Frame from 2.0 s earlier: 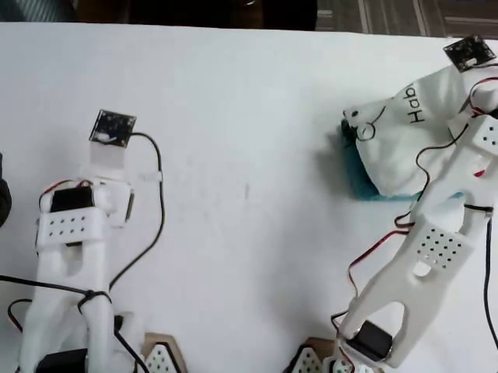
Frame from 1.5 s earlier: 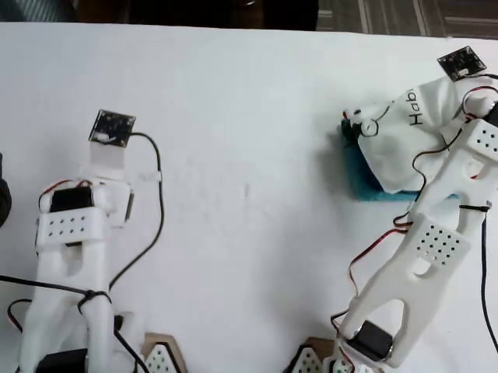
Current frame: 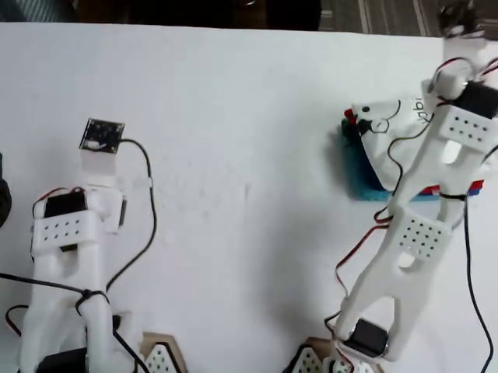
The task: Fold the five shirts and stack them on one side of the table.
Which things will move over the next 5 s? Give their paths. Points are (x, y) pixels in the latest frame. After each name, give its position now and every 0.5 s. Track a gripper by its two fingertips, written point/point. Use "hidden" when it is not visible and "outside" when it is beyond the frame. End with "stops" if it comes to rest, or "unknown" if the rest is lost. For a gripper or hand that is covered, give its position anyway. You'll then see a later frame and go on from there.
black shirt with white lettering: (2, 198) (2, 198) (2, 198) (2, 198) (2, 198) (2, 198) (5, 169) (112, 165) (153, 179) (170, 196) (188, 213)
left gripper: (116, 200)/(107, 200) (117, 202)/(107, 201) (93, 190)/(84, 191) outside outside outside (11, 152)/(4, 158) (120, 132)/(112, 130) (125, 133)/(114, 132) (97, 141)/(84, 142) (69, 149)/(54, 152)
right gripper: (433, 103)/(453, 105) (452, 114)/(471, 118) (455, 113)/(474, 116) (432, 90)/(451, 91) (393, 119)/(410, 116) (363, 171)/(380, 164) (359, 182)/(376, 175) (359, 181)/(376, 174) (337, 182)/(354, 174) (310, 184)/(328, 175) (282, 186)/(301, 176)

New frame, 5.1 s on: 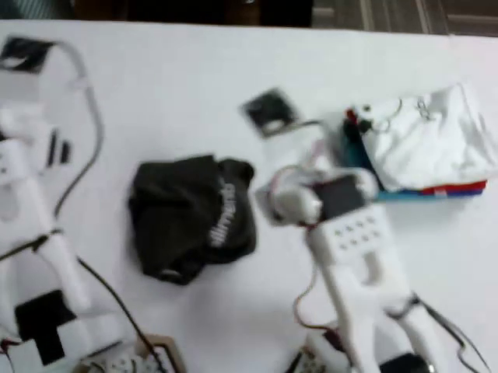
black shirt with white lettering: (191, 217) (191, 217) (191, 216) (195, 204) (230, 122) (198, 148) (208, 231) (218, 239) stops
left gripper: (64, 151)/(48, 154) (27, 195)/(13, 202) (17, 204)/(3, 212) (19, 206)/(5, 213) (44, 193)/(28, 198) (46, 196)/(32, 200) (7, 198)/(0, 205) (15, 186)/(2, 194) (18, 188)/(3, 195) (26, 192)/(11, 198) (26, 192)/(11, 198)
right gripper: (277, 186)/(296, 176) (200, 163)/(221, 150) (185, 167)/(204, 157) (202, 149)/(210, 145) (238, 81)/(247, 76) (203, 115)/(212, 108) (192, 197)/(203, 187) (231, 208)/(248, 193) (255, 209)/(274, 198) (261, 217)/(280, 207) (253, 216)/(272, 206)

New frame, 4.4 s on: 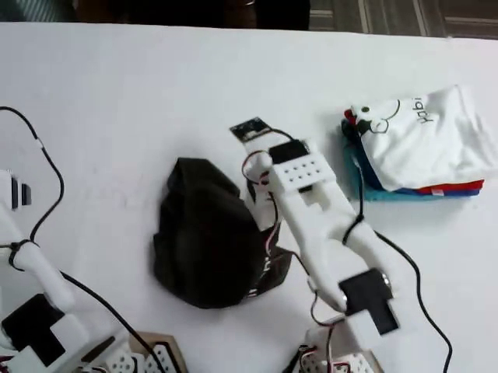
right gripper: (262, 217)/(282, 207) (255, 216)/(273, 206) (247, 216)/(265, 205) (251, 216)/(267, 207) (262, 218)/(276, 211) (262, 215)/(276, 208) (262, 215)/(277, 207) (259, 222)/(276, 212) (253, 226)/(268, 217) (264, 214)/(272, 209) (265, 175)/(275, 169)

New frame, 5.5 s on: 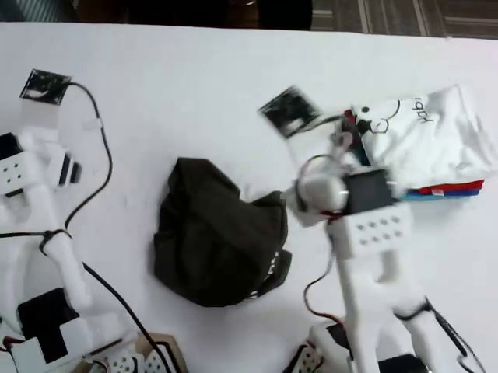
black shirt with white lettering: (218, 239) (218, 239) (218, 239) (218, 239) (218, 239) (218, 239) (220, 232) (233, 225) (256, 224) (267, 230) (271, 231)
left gripper: (76, 169)/(57, 167) (75, 169)/(55, 167) (76, 169)/(57, 166) (83, 167)/(63, 164) (102, 164)/(83, 159) (96, 168)/(77, 163) (96, 174)/(77, 169) (115, 175)/(96, 169) (164, 169)/(144, 159) (206, 176)/(186, 165) (206, 189)/(190, 179)
right gripper: (303, 194)/(321, 183) (268, 224)/(285, 213) (257, 232)/(273, 221) (282, 207)/(297, 197) (261, 228)/(279, 214) (253, 243)/(268, 231) (261, 220)/(271, 212) (295, 201)/(303, 196) (346, 214)/(354, 211) (363, 239)/(371, 236) (367, 237)/(376, 234)

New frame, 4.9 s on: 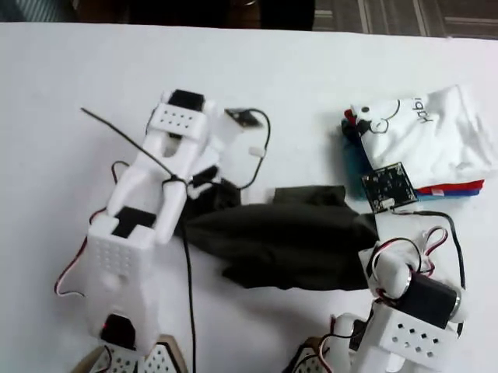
black shirt with white lettering: (276, 235) (251, 214) (225, 192) (208, 179) (201, 179) (195, 178) (211, 180) (241, 182) (252, 182) (250, 184) (248, 185)
left gripper: (217, 193)/(200, 182) (163, 174)/(149, 167) (109, 154)/(99, 152) (73, 144)/(66, 144) (66, 148)/(58, 148) (59, 151)/(51, 152) (105, 147)/(97, 146) (187, 137)/(179, 133) (237, 138)/(216, 129) (149, 131)/(124, 126) (67, 133)/(42, 135)
right gripper: (371, 246)/(380, 242) (352, 202)/(361, 199) (333, 159)/(341, 155) (320, 131)/(329, 128) (318, 128)/(327, 124) (316, 124)/(325, 120) (334, 128)/(343, 125) (366, 138)/(376, 135) (368, 137)/(388, 134) (304, 143)/(327, 136) (231, 155)/(254, 144)

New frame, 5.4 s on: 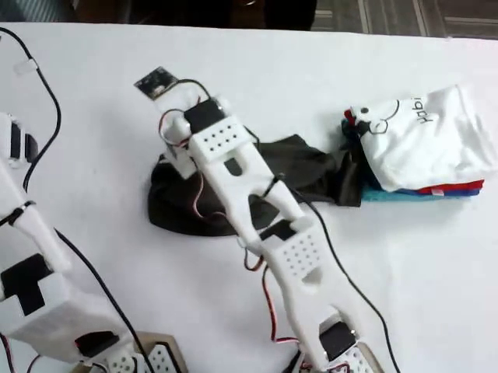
black shirt with white lettering: (248, 185) (249, 184) (254, 179) (268, 184) (275, 190) (276, 192) stops
left gripper: (34, 146)/(10, 154) (35, 146)/(10, 154) (37, 146)/(12, 153) (105, 167)/(78, 162) (195, 186)/(173, 169) (245, 202)/(226, 182) (261, 203)/(244, 182) (261, 201)/(244, 180) (261, 195)/(246, 178) (254, 185)/(247, 179) (240, 181)/(234, 175)
right gripper: (177, 168)/(199, 154) (193, 168)/(205, 160) (223, 127)/(232, 124) (277, 155)/(286, 150) (321, 199)/(329, 194) (329, 208)/(337, 204) (330, 208)/(339, 204) (329, 208)/(338, 204) (329, 208)/(338, 204) (331, 203)/(340, 198) (341, 180)/(349, 176)

